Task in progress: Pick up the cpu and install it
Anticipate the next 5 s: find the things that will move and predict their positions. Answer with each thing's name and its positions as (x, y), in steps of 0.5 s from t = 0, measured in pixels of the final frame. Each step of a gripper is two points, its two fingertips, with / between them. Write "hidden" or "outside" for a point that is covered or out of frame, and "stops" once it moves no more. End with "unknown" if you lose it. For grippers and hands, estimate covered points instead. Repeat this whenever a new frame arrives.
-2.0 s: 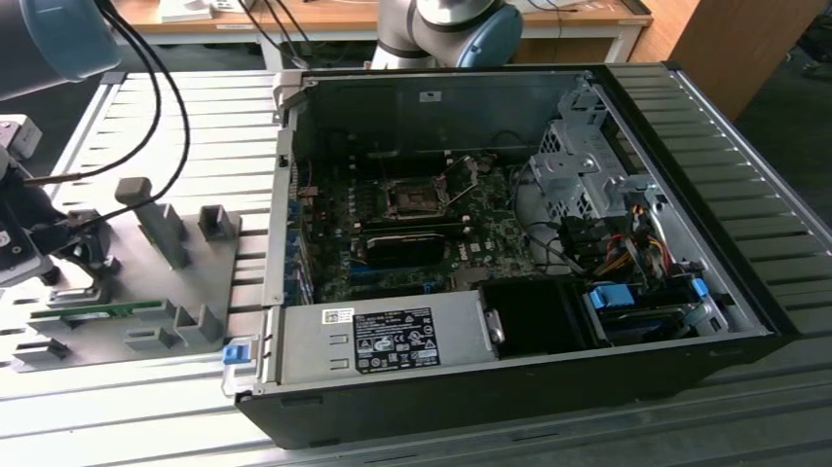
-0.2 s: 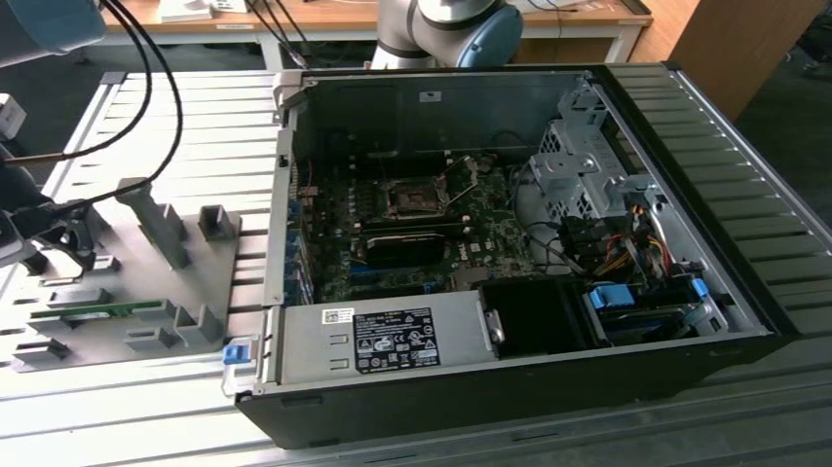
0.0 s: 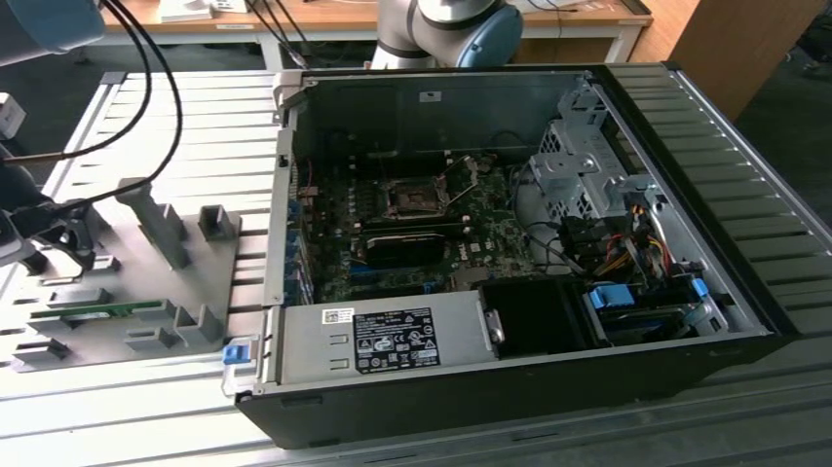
square silver CPU: (61, 269) (58, 266) (57, 264) (55, 263) (54, 262) (54, 261) (52, 259) (50, 258) (48, 255) stops
gripper: (102, 275)/(62, 279) (100, 273)/(60, 277) (99, 272)/(58, 275) (97, 270)/(56, 274) (96, 269)/(55, 273) (95, 268)/(54, 272) (93, 266)/(52, 270) (92, 265)/(51, 269) (91, 264)/(49, 268) stops

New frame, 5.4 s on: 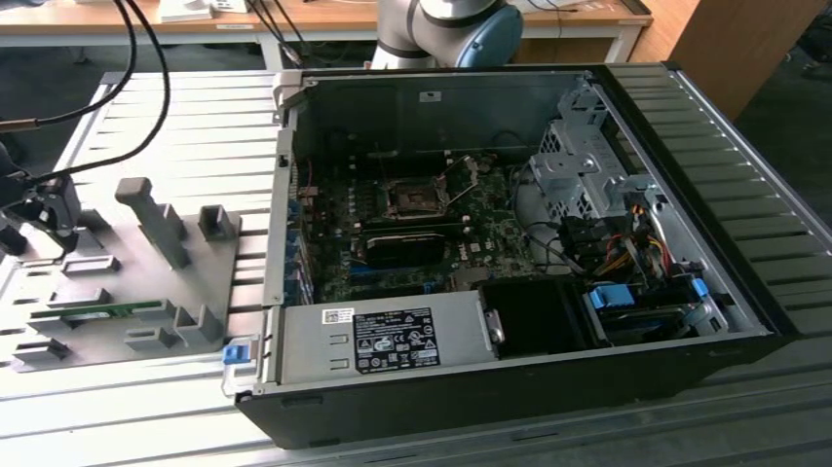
square silver CPU: (42, 249) (38, 246) (34, 243) (31, 240) (29, 238) (26, 235) (23, 233) (21, 231) (17, 228) (14, 225) (10, 222)
gripper: (85, 258)/(42, 262) (81, 255)/(38, 259) (78, 252)/(35, 256) (76, 250)/(32, 254) (73, 248)/(29, 252) (71, 246)/(27, 250) (69, 244)/(25, 248) (67, 242)/(22, 246) (65, 240)/(19, 243) (62, 237)/(16, 241) (59, 234)/(13, 238)

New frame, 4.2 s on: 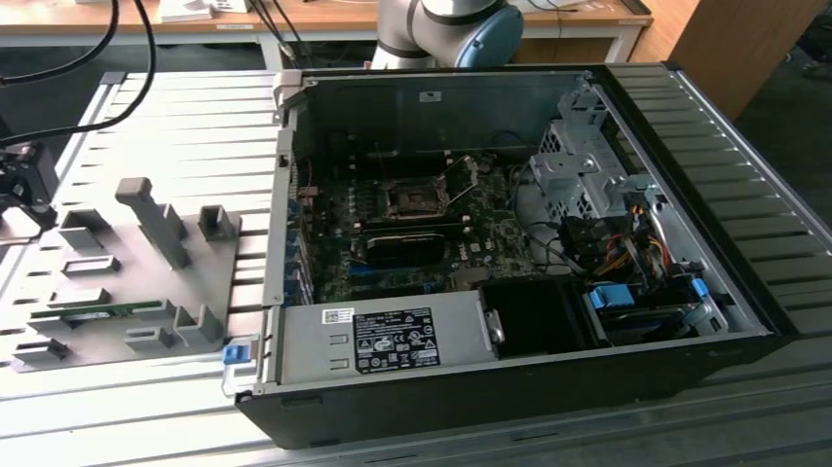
gripper: (64, 239)/(18, 242) (61, 236)/(15, 240) (58, 233)/(11, 237) (52, 228)/(5, 232) (45, 220)/outside (36, 212)/outside (26, 202)/outside (16, 192)/outside (6, 182)/outside outside outside

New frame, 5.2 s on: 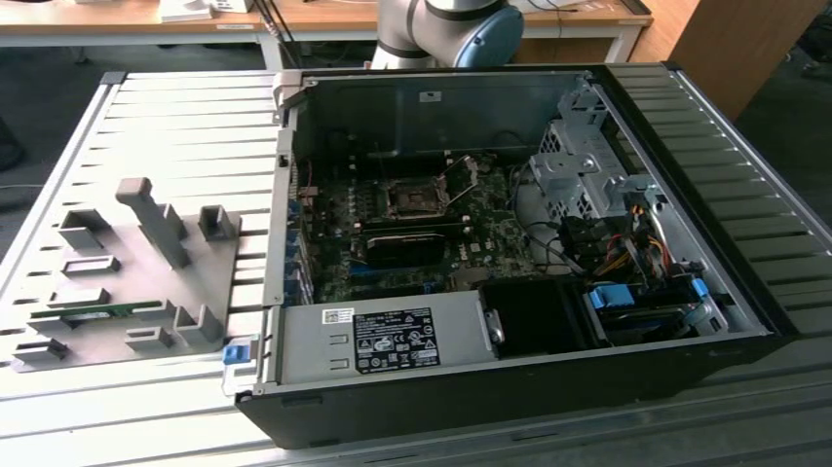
square silver CPU: hidden hidden hidden hidden hidden (2, 144) (12, 142) (21, 141) (31, 139) (41, 138) (54, 137)
gripper: outside outside (8, 163)/outside (20, 162)/outside (30, 162)/outside (43, 160)/outside (56, 160)/(1, 163) (67, 159)/(12, 162) (78, 158)/(23, 161) (90, 157)/(36, 160) (102, 156)/(48, 159)

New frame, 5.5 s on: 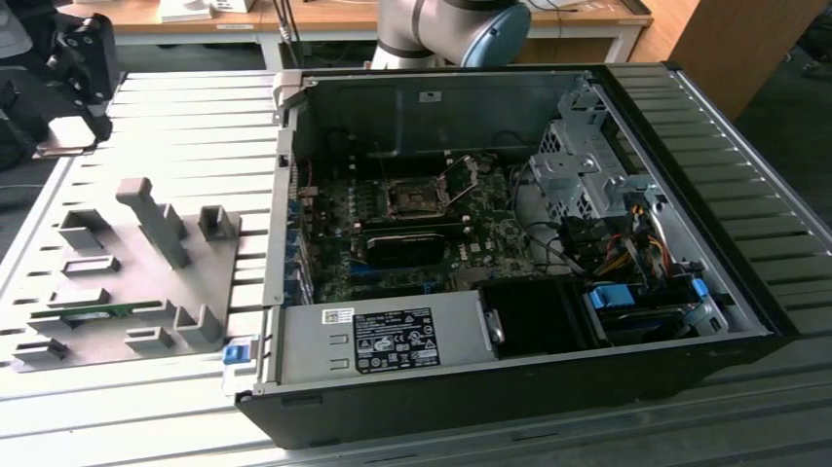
square silver CPU: (68, 136) (82, 135) (97, 134) (111, 133) (125, 132) (138, 132) (152, 131) (163, 130) (177, 130) (187, 128) (198, 128)
gripper: (114, 155)/(60, 158) (127, 154)/(74, 157) (140, 153)/(87, 156) (152, 152)/(99, 155) (164, 151)/(111, 154) (176, 149)/(124, 152) (190, 148)/(138, 151) (201, 146)/(150, 149) (212, 146)/(161, 149) (221, 145)/(171, 148) (233, 144)/(183, 147)

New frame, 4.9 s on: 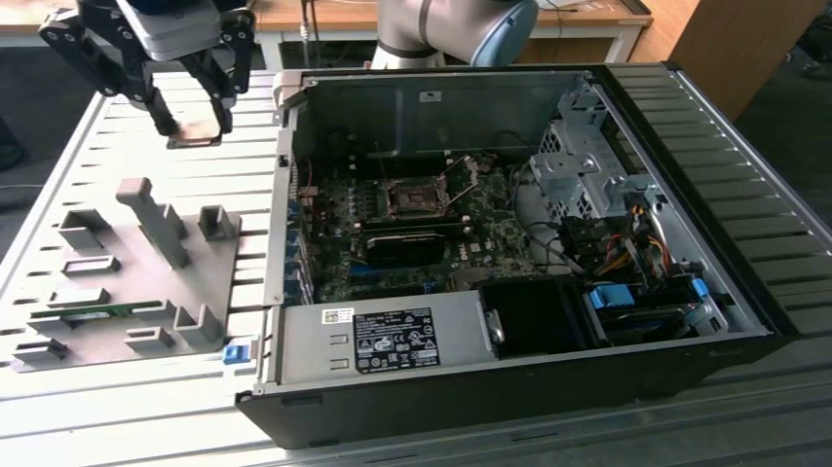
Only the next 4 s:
square silver CPU: (195, 128) (211, 126) (226, 125) (242, 125) (256, 123) (270, 122) (284, 121) (298, 120) (314, 119)
gripper: (231, 144)/(181, 147) (242, 143)/(193, 146) (257, 141)/(207, 143) (271, 139)/(222, 142) (285, 138)/(237, 140) (298, 136)/(250, 139) (313, 135)/(266, 138) (327, 133)/(280, 136) (341, 132)/(295, 134)

